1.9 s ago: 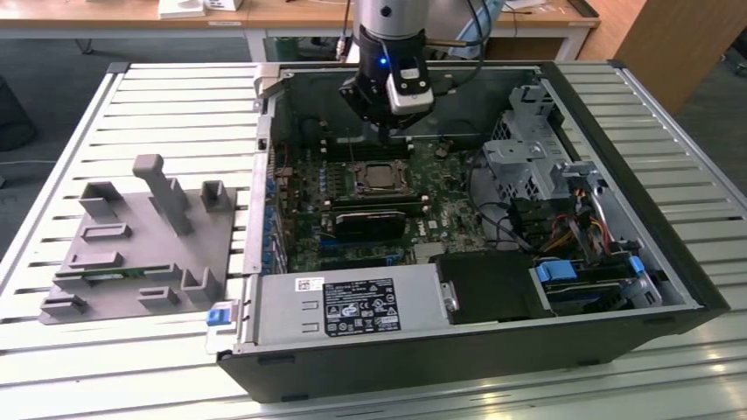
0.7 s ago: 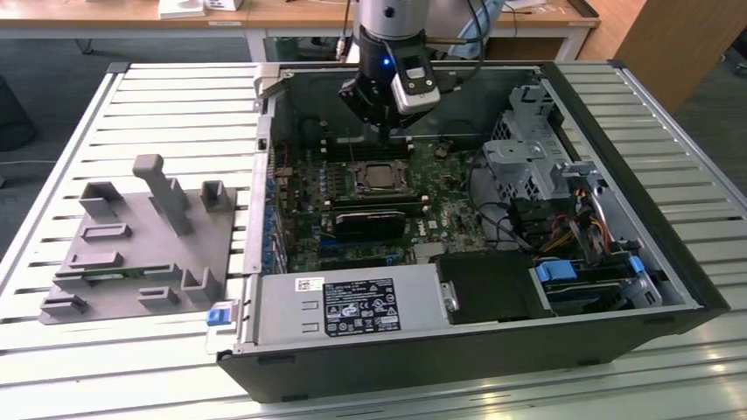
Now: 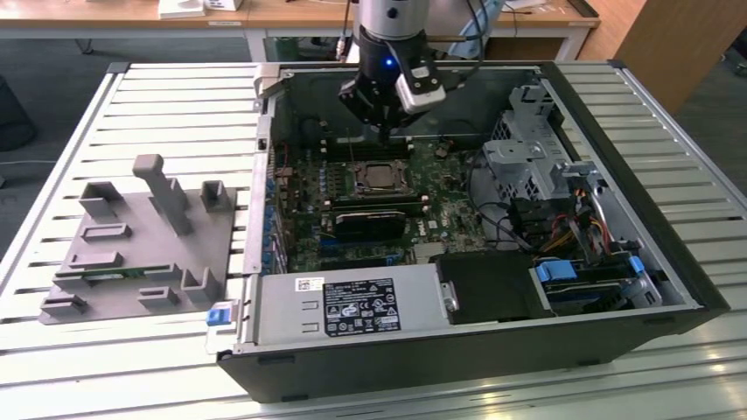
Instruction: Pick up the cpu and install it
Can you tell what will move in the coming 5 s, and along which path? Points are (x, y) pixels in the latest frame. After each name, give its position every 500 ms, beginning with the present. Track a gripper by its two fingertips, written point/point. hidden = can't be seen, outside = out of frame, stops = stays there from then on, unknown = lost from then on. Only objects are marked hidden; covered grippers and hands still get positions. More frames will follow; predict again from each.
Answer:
gripper: (384, 149)/(383, 149) (383, 149)/(383, 149) (383, 149)/(382, 149) (380, 150)/(380, 150) (377, 150)/(377, 150) (374, 150)/(374, 150) (371, 150)/(370, 150) (367, 151)/(367, 151) (362, 151)/(361, 151) (354, 151)/(354, 151) (350, 151)/(349, 151)

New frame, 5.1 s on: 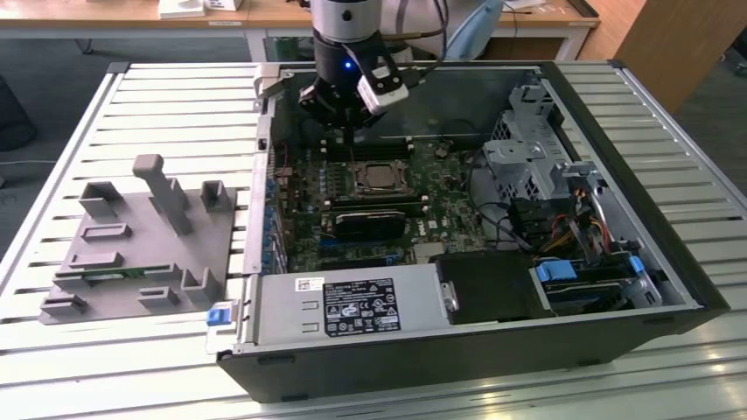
metal CPU socket lever: (351, 150) (351, 150) (352, 150) (354, 150) (355, 150) (361, 150) (368, 151) (373, 153) stops
gripper: (348, 151)/(348, 152) (345, 151)/(344, 151) (343, 148)/(342, 148) (341, 144)/(341, 144) (344, 141)/(343, 141) (356, 141)/(356, 141) (364, 141)/(364, 141) (364, 141)/(364, 141) stops

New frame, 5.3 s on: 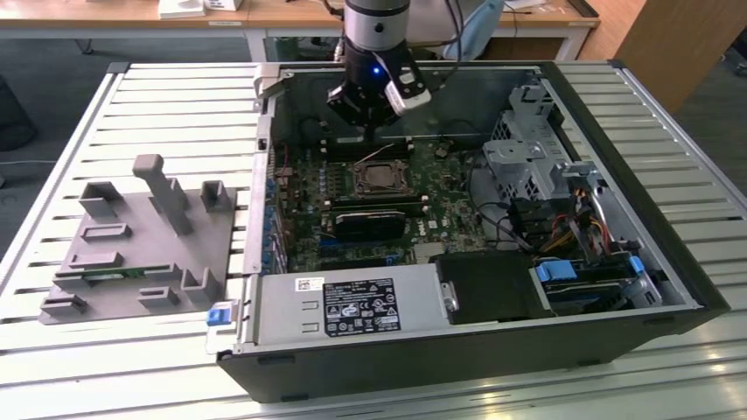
gripper: (368, 147)/(368, 147) (370, 148)/(370, 148) (373, 149)/(373, 149) (375, 151)/(375, 151) (377, 151)/(377, 151) (379, 152)/(379, 152) (382, 153)/(382, 153) (384, 155)/(384, 155) (385, 157)/(385, 157) stops

